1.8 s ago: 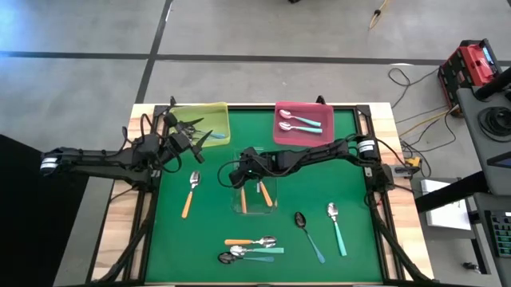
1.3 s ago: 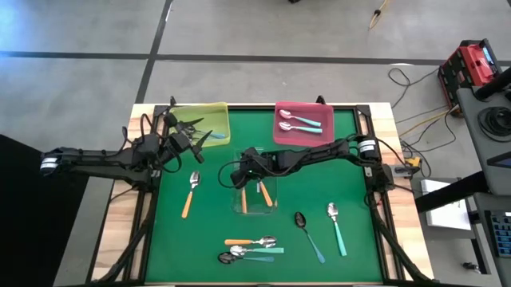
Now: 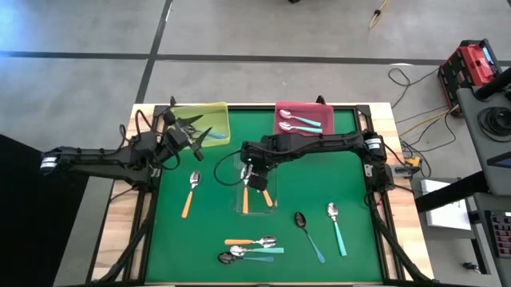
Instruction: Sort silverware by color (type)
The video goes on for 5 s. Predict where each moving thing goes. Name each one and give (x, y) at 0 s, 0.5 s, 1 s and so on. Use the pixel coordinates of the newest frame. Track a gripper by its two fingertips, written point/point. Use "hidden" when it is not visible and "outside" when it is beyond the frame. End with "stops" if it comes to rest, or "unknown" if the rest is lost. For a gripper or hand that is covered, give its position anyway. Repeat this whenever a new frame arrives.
robot's left gripper: (203, 116)/(211, 126) (215, 128)/(221, 140) (223, 134)/(229, 146) (233, 136)/(239, 148) stops
robot's right gripper: (255, 169)/(256, 165) (279, 164)/(280, 162) (307, 165)/(308, 164) (326, 181)/(328, 180) (326, 205)/(328, 204) (339, 221)/(340, 220) (333, 224)/(337, 222) (331, 225)/(341, 220) (331, 226)/(340, 221) (331, 226)/(340, 222) (336, 223)/(338, 222)

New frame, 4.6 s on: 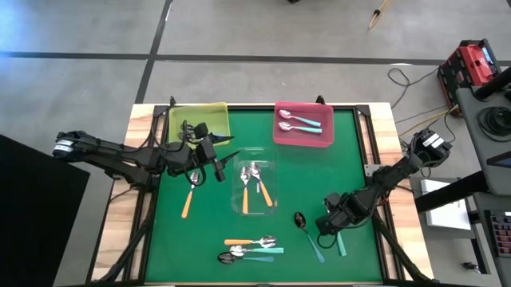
mint-handled silver spoon: (337, 229) (338, 229) (337, 228) (311, 209) (293, 186) (288, 158) (286, 131) (294, 116) (297, 112) (298, 115) (299, 119)
robot's left gripper: (234, 137)/(239, 150) (234, 138)/(239, 150) (234, 138)/(239, 150) (234, 138)/(239, 150) (227, 138)/(232, 150) (214, 135)/(219, 147) (206, 132)/(211, 145) (200, 129)/(206, 142) stops
robot's right gripper: (331, 226)/(339, 222) (336, 223)/(337, 223) (332, 223)/(332, 223) (306, 209)/(307, 209) (281, 181)/(282, 181) (275, 152)/(275, 152) (279, 129)/(279, 128) (288, 114)/(288, 113) (291, 111)/(291, 110) (292, 114)/(292, 114) (292, 118)/(292, 117)

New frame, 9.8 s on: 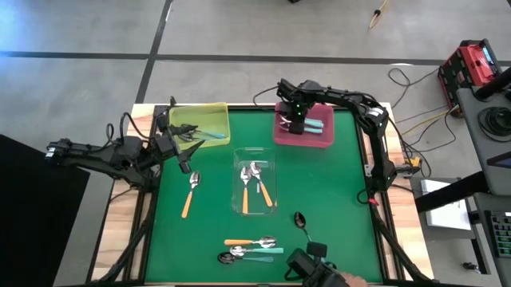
robot's left gripper: (198, 127)/(204, 139) (198, 127)/(204, 139) (198, 127)/(204, 139) (198, 127)/(204, 139) (198, 127)/(204, 139) (198, 127)/(204, 139) (198, 127)/(204, 139) (198, 127)/(204, 139) (200, 128)/(206, 140) (211, 137)/(216, 148) (214, 155)/(219, 164)
robot's right gripper: (296, 121)/(296, 120) (295, 121)/(295, 120) (295, 121)/(295, 120) (294, 122)/(294, 122) (294, 123)/(294, 122) (295, 124)/(295, 124) (294, 124)/(294, 123) (294, 124)/(294, 122) (290, 114)/(290, 112) (277, 120)/(278, 118) (280, 142)/(280, 139)

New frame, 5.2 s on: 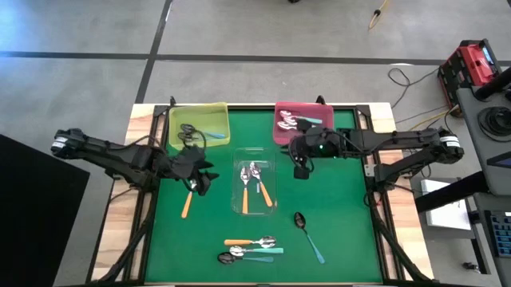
orange-handled silver spoon: (190, 195) (190, 195) (190, 195) (190, 194) (189, 194) (189, 194) (199, 190) (208, 185) (215, 172) (217, 156) (223, 149)
robot's left gripper: (214, 165)/(218, 174) (215, 205)/(216, 217) (196, 204)/(202, 213) (186, 197)/(193, 204) (184, 195)/(191, 200) (187, 196)/(193, 200) (189, 196)/(190, 196) (203, 188)/(204, 189) (216, 169)/(217, 171) (217, 145)/(218, 146) (222, 147)/(224, 148)
robot's right gripper: (280, 151)/(280, 148) (280, 166)/(280, 163) (281, 179)/(281, 176) (281, 179)/(280, 176) (281, 179)/(280, 176) (281, 179)/(280, 176) (281, 179)/(280, 176) (278, 179)/(278, 176) (267, 176)/(267, 173) (254, 154)/(255, 152) (246, 142)/(249, 136)

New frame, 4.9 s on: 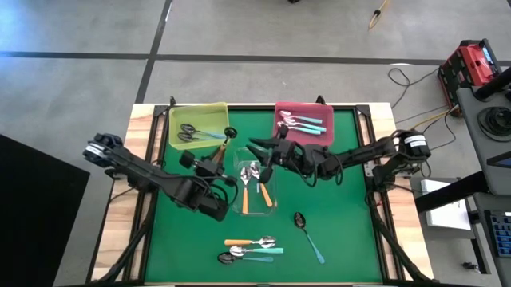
orange-handled silver spoon: (222, 148) (228, 150) (229, 151) (230, 151) (240, 146) (247, 140) (249, 153) (245, 166) (247, 178) (248, 186) (248, 185)
robot's left gripper: (221, 146)/(223, 147) (226, 148)/(228, 149) (228, 150)/(230, 151) (225, 148)/(232, 152) (217, 145)/(228, 153) (208, 140)/(214, 148) (224, 178)/(223, 184) (205, 156)/(207, 162) (199, 153)/(201, 159) stops
robot's right gripper: (247, 144)/(249, 139) (236, 140)/(242, 130) (235, 135)/(238, 129) (236, 134)/(236, 134) (243, 129)/(243, 129) (245, 123)/(245, 123) (243, 134)/(243, 134) (238, 145)/(238, 145) (241, 157)/(241, 156) (245, 164)/(245, 164) (245, 162)/(245, 162)

